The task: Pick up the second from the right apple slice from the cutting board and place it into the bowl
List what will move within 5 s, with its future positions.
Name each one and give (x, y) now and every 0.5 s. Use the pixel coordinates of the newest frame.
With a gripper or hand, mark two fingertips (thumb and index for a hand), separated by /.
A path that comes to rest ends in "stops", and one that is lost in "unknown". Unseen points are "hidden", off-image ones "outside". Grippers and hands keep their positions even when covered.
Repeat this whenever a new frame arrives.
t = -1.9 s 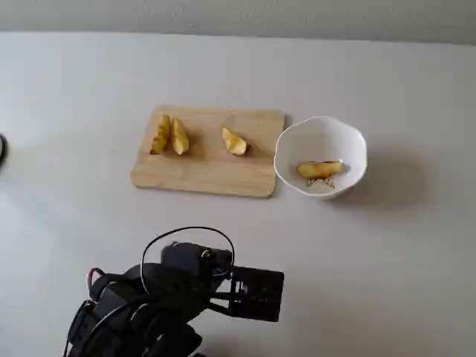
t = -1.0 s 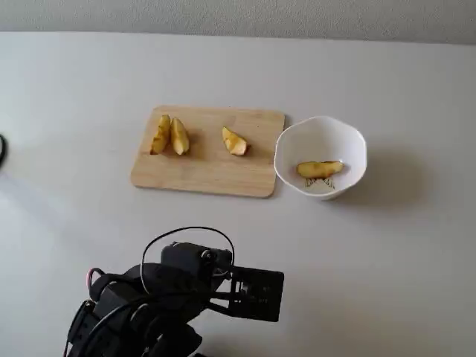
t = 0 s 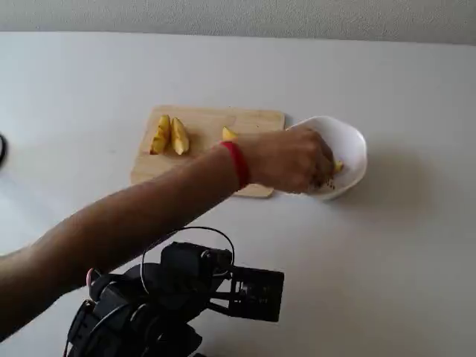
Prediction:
long apple slice: (320, 169) hidden hidden hidden (209, 141) (209, 141) (209, 141) (244, 131) (279, 122) (314, 113) (311, 173)
human hand: (316, 173)/(328, 163) (209, 126)/(219, 118) outside outside outside outside outside outside outside outside outside
gripper: (232, 266)/(232, 266) (232, 266)/(232, 266) (232, 266)/(232, 266) (231, 266)/(231, 266) (196, 230)/(191, 224) (187, 144)/(161, 121) (216, 143)/(194, 123) (221, 146)/(215, 140) (204, 101)/(199, 92) (311, 120)/(311, 108) (316, 130)/(313, 81)

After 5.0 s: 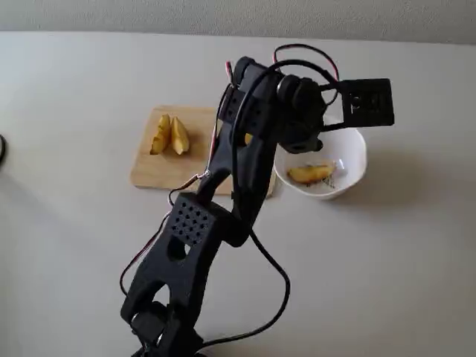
gripper: (316, 130)/(313, 81) (156, 43)/(156, 42) (89, 175)/(89, 175) (205, 247)/(205, 247) (214, 257)/(214, 257) stops

